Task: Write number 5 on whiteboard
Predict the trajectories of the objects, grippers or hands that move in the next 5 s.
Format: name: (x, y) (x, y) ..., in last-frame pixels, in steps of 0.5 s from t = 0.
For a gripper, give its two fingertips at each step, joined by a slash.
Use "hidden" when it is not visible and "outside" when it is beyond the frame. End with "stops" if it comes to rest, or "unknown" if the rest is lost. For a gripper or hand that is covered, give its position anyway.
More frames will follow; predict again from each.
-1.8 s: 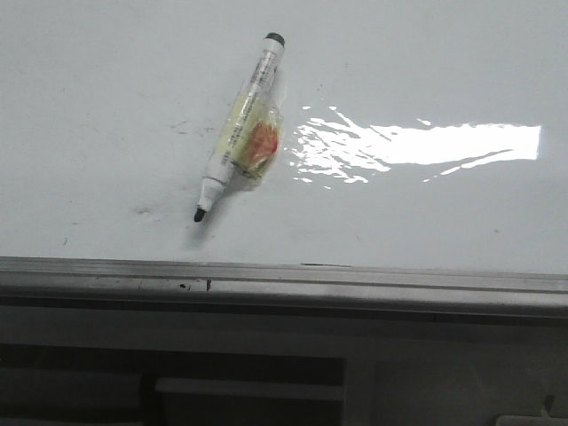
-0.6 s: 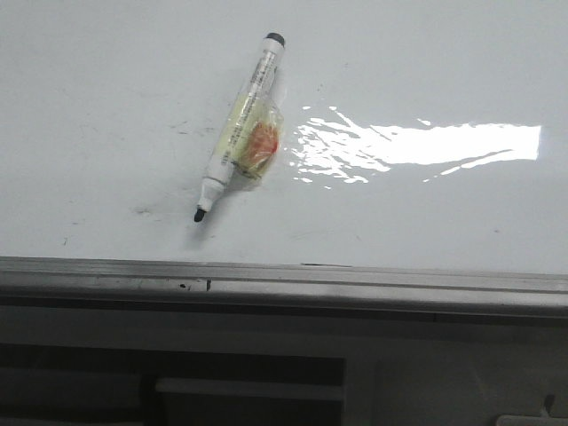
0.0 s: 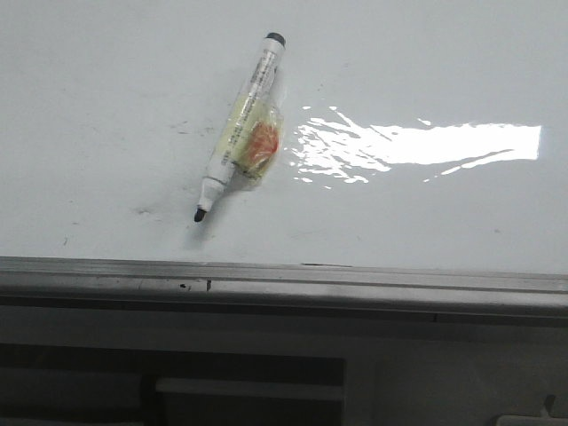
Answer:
black whiteboard marker with taped red piece: (241, 131) (241, 131) (241, 131) (241, 131) (241, 79) (240, 13) (230, 13) (217, 30) (222, 30) (345, 8) (402, 12)
left gripper: outside outside (70, 115)/(11, 129) (218, 165)/(176, 164) (252, 120)/(219, 111) (247, 48)/(221, 33) (234, 52)/(211, 31) (220, 74)/(198, 48) (227, 96)/(186, 67) outside outside
right gripper: outside outside outside outside outside (440, 43)/(448, 18) (376, 43)/(380, 18) (297, 44)/(294, 18) (258, 32)/(252, 8) (365, 23)/(361, 2) (413, 38)/(409, 15)

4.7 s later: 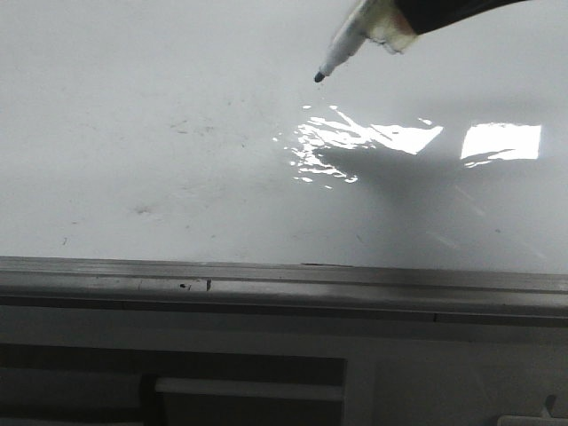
black whiteboard marker with taped red piece: (395, 0) (407, 21) (418, 41) (426, 52) (420, 26) (414, 0) (415, 0) (418, 7) (439, 14) (513, 16) hidden
right gripper: (408, 20)/(404, 0) (416, 50)/(412, 25) (423, 80)/(420, 51) (431, 96)/(426, 65) (436, 56)/(424, 32) (441, 17)/(422, 0) (443, 15)/(424, 0) (439, 26)/(424, 5) (455, 36)/(443, 10) (532, 37)/(519, 13) outside

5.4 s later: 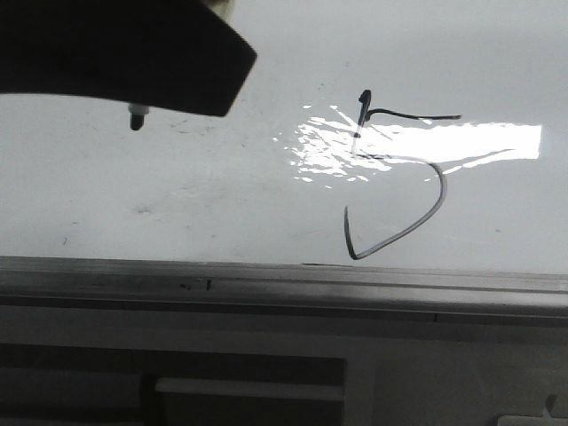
black whiteboard marker with taped red piece: (160, 0) (155, 0) (193, 13) (210, 46) (227, 80) (228, 97) (226, 96) (261, 155) (269, 170) stops
left gripper: (240, 85)/(195, 62) (232, 59)/(191, 40) (272, 80)/(226, 67) (275, 111)/(235, 104) (278, 142)/(243, 142) (273, 159)/(243, 164) (271, 159)/(240, 164) (294, 152)/(243, 164) (303, 146)/(240, 163) (306, 134)/(225, 159) outside

